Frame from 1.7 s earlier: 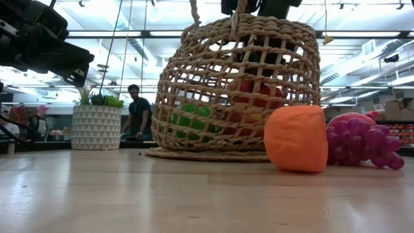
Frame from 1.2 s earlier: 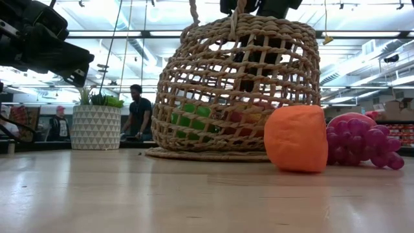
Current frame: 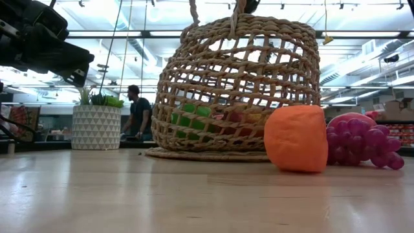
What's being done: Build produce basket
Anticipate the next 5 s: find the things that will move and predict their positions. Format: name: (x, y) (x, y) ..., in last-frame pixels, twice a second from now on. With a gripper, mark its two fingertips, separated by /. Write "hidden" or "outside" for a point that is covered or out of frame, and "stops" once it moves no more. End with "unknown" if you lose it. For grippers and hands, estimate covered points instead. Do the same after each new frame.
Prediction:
robot's right gripper: (236, 11)/(233, 23) outside/(246, 14) outside/(269, 10) (278, 27)/(293, 35) (283, 46)/(298, 51) (297, 86)/(312, 88) (304, 109)/(320, 109) (309, 115)/(320, 112) (279, 67)/(290, 74) outside/(266, 5) outside

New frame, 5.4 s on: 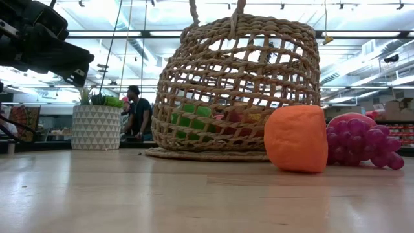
orange soft block: (296, 138) (296, 138) (296, 138) (296, 138) (296, 138) (296, 138) (296, 138) (292, 138) (303, 139) (327, 117) hidden
robot's right gripper: outside outside outside outside/(280, 10) (321, 85)/(249, 84) (334, 86)/(249, 84) (357, 125)/(270, 117) (323, 135)/(252, 124) (336, 161)/(272, 153) (355, 136)/(296, 130) outside/(340, 3)

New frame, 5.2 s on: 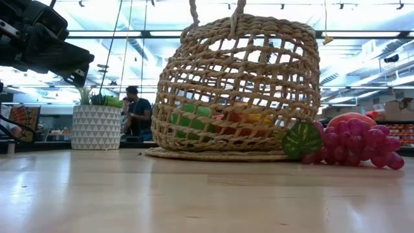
robot's right gripper: outside outside outside outside outside outside outside outside outside (242, 33)/(236, 33) (233, 68)/(228, 60)

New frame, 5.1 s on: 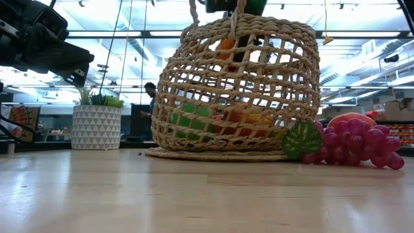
orange soft block: (234, 52) (241, 71) (244, 86) (244, 97) (242, 99) stops
robot's right gripper: (231, 67)/(227, 59) (233, 74)/(231, 69) (241, 98)/(234, 90) (237, 79)/(232, 69) (227, 24)/(230, 23) outside outside outside outside outside outside

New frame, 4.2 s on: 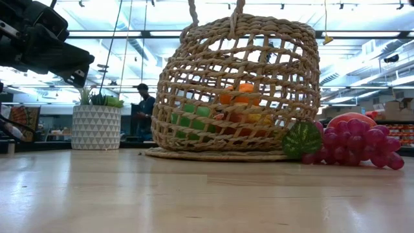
robot's right gripper: outside outside outside outside outside outside outside outside/(375, 10) outside outside outside

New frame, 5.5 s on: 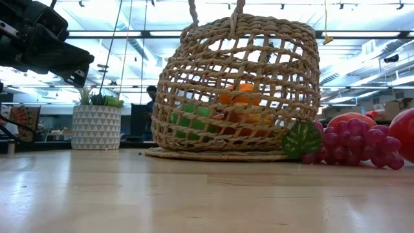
orange soft block: (241, 100) (241, 100) (241, 100) (241, 100) (241, 100) (241, 100) (240, 100) (233, 102) (225, 105) (221, 107) (214, 122)
red apple: hidden hidden hidden hidden hidden hidden (221, 0) (230, 41) (229, 51) (247, 73) (287, 107)
robot's right gripper: outside outside outside outside outside outside outside (214, 41)/(246, 56) (207, 52)/(240, 68) (216, 33)/(248, 52) (204, 3)/(231, 28)

